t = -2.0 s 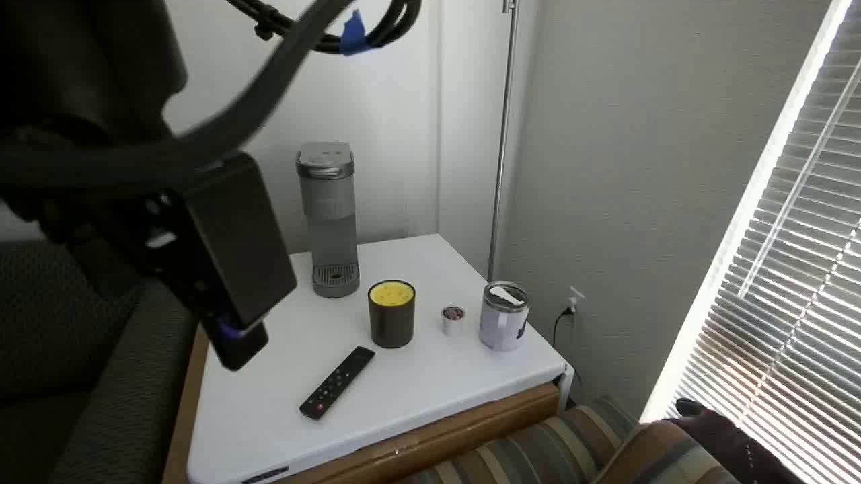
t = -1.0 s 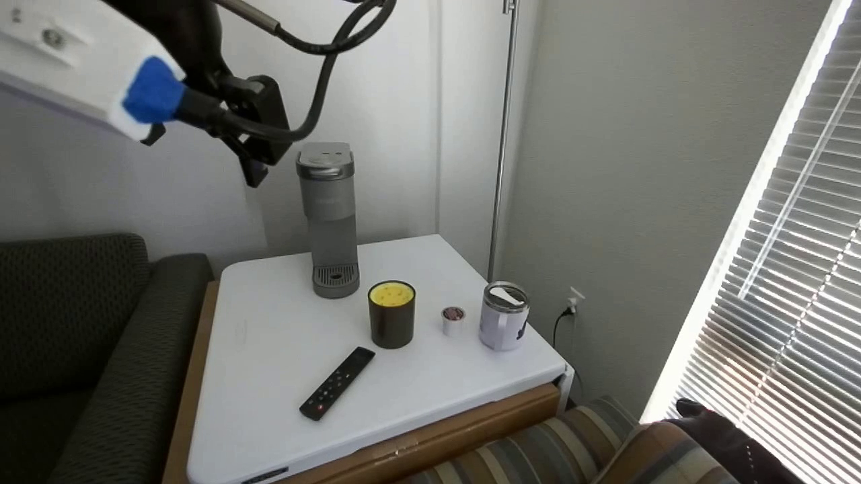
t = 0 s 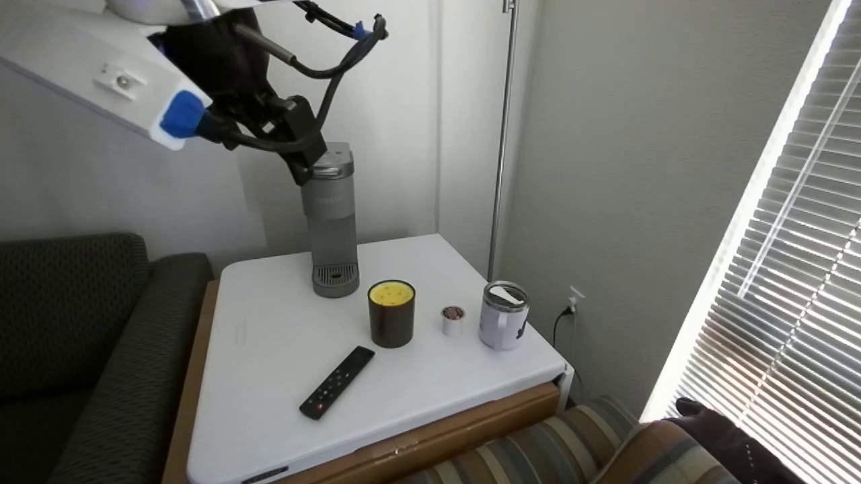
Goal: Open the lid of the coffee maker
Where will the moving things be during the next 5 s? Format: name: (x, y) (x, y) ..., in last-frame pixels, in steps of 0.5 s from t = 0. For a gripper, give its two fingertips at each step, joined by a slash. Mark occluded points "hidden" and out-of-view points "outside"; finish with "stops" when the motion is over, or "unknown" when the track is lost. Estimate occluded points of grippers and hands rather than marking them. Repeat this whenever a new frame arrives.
gripper: (306, 179)/(240, 149) (311, 188)/(270, 153) (307, 191)/(275, 155) (307, 214)/(279, 182) (334, 215)/(314, 186) (337, 199)/(331, 186) (342, 190)/(342, 190) (350, 168)/(350, 167) (360, 186)/(360, 186) (347, 187)/(347, 186) (338, 185)/(338, 184)

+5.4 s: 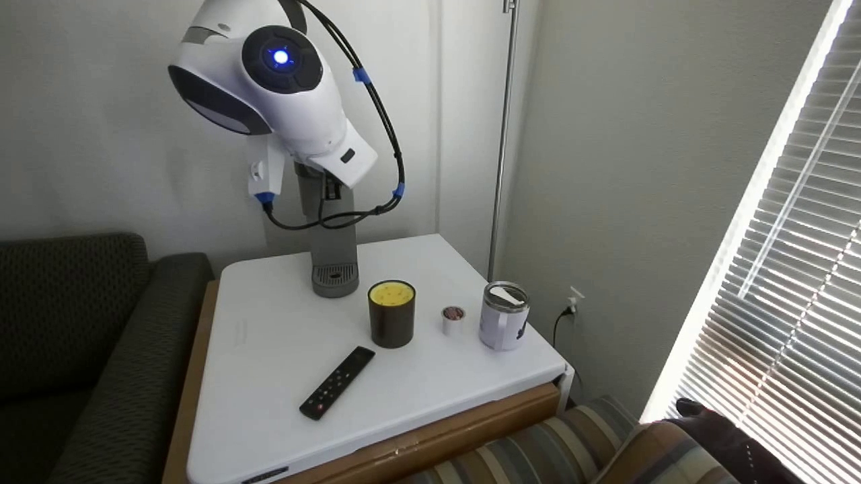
gripper: (338, 185)/(338, 184) (337, 180)/(337, 179) (335, 153)/(335, 153) (333, 158)/(333, 158) (330, 152)/(330, 152) (329, 150)/(329, 149) (328, 146)/(327, 145) (326, 128)/(326, 128) (330, 146)/(330, 146) (322, 171)/(322, 170) (322, 172)/(322, 171)

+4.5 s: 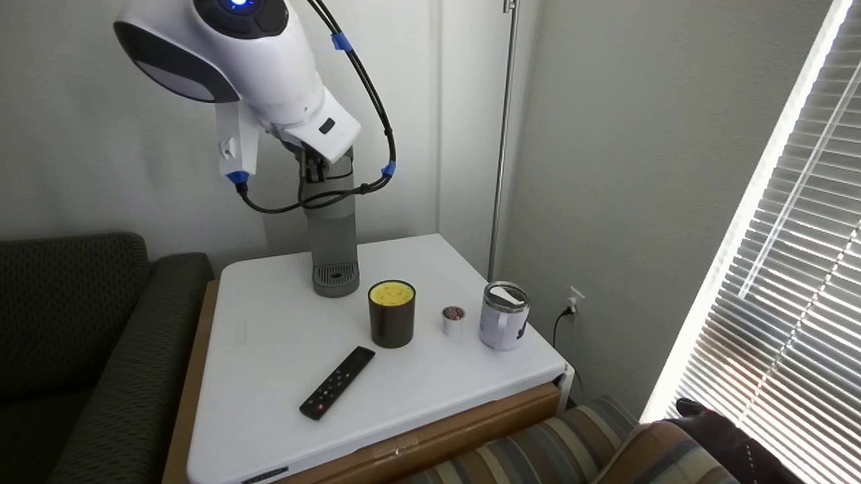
grey coffee maker lid: (323, 151) (323, 151) (323, 151) (323, 151) (323, 150) (323, 147) (323, 143) (322, 138) (322, 132) (320, 126) (318, 122)
gripper: (323, 170)/(323, 170) (322, 172)/(322, 172) (323, 169)/(323, 169) (326, 170)/(326, 169) (329, 169)/(329, 169) (330, 161)/(330, 160) (330, 152)/(330, 151) (329, 137)/(329, 136) (327, 121)/(327, 121) (321, 105)/(321, 104) (316, 99)/(316, 99)

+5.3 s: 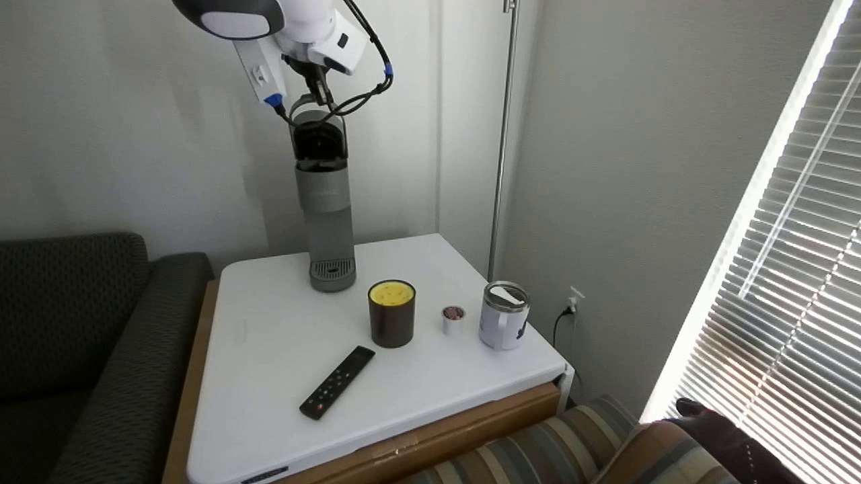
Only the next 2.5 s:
gripper: (317, 98)/(317, 98) (322, 99)/(322, 98) (336, 101)/(336, 100) (334, 107)/(331, 104) (331, 104)/(305, 85) (339, 104)/(296, 76)

